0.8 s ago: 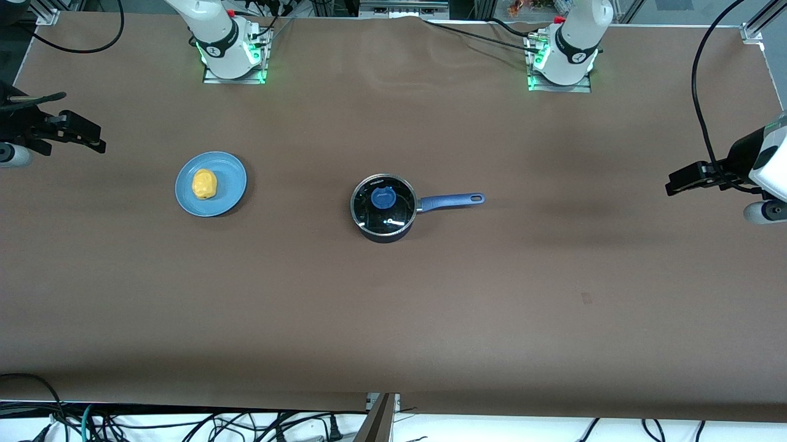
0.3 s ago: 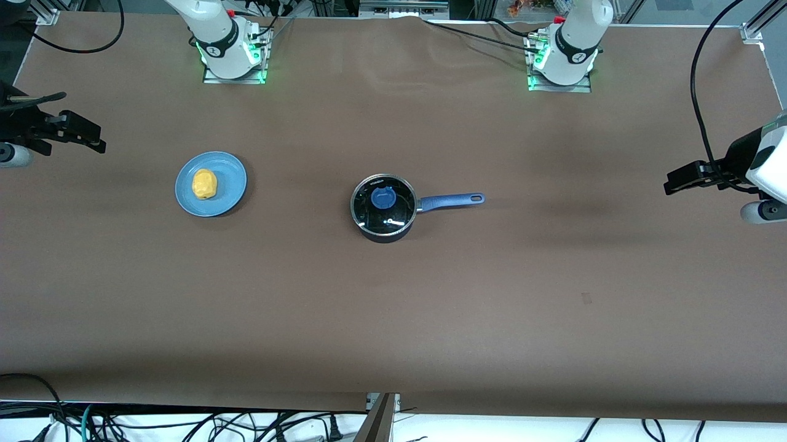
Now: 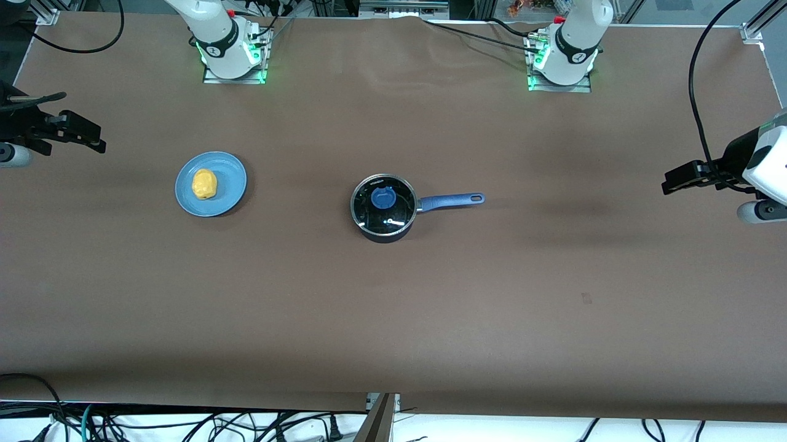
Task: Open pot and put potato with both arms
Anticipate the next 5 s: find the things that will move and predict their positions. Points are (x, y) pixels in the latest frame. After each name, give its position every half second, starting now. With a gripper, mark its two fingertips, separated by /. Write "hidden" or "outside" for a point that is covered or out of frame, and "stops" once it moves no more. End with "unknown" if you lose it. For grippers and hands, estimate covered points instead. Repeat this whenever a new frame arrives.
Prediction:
glass lid with blue knob: (384, 204) (384, 204) (384, 204) (384, 204) (384, 204) (384, 204) (382, 205) (416, 224) (518, 251) (604, 260) (621, 260)
robot's left gripper: (665, 189)/(713, 184) (606, 183)/(653, 183) (454, 205)/(494, 198) (385, 210)/(419, 199) (366, 198)/(399, 189) (369, 198)/(395, 190) (370, 198)/(392, 192) (386, 209)/(411, 203) (512, 246)/(539, 247) (615, 252)/(640, 259) (614, 251)/(636, 256)
robot's right gripper: (51, 150)/(101, 148) (52, 150)/(101, 148) (52, 150)/(102, 148) (52, 150)/(102, 148) (52, 150)/(102, 148) (52, 150)/(102, 148) (52, 150)/(102, 148) (59, 143)/(108, 141) (121, 162)/(160, 160) (165, 180)/(198, 178) (188, 188)/(217, 186)

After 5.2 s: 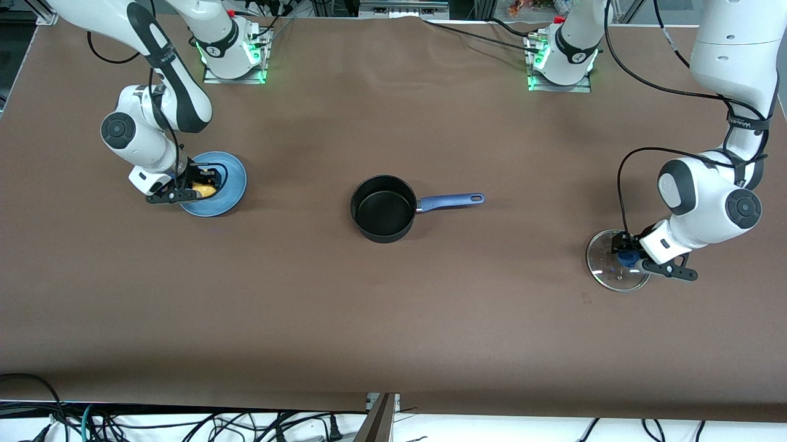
yellow potato: (204, 184) (213, 182) (235, 182) (317, 192) (383, 202) (388, 208) stops
robot's left gripper: (614, 251)/(638, 257) (629, 236)/(663, 243) (675, 193)/(719, 194) (664, 171)/(711, 171) stops
robot's right gripper: (194, 189)/(216, 187) (194, 188)/(214, 186) (224, 186)/(248, 188) (334, 201)/(355, 207) (371, 202)/(392, 206) (378, 209)/(398, 212) (365, 210)/(396, 216) (277, 203)/(317, 212) (153, 197)/(199, 200) (90, 160)/(135, 161) (87, 142)/(132, 144)

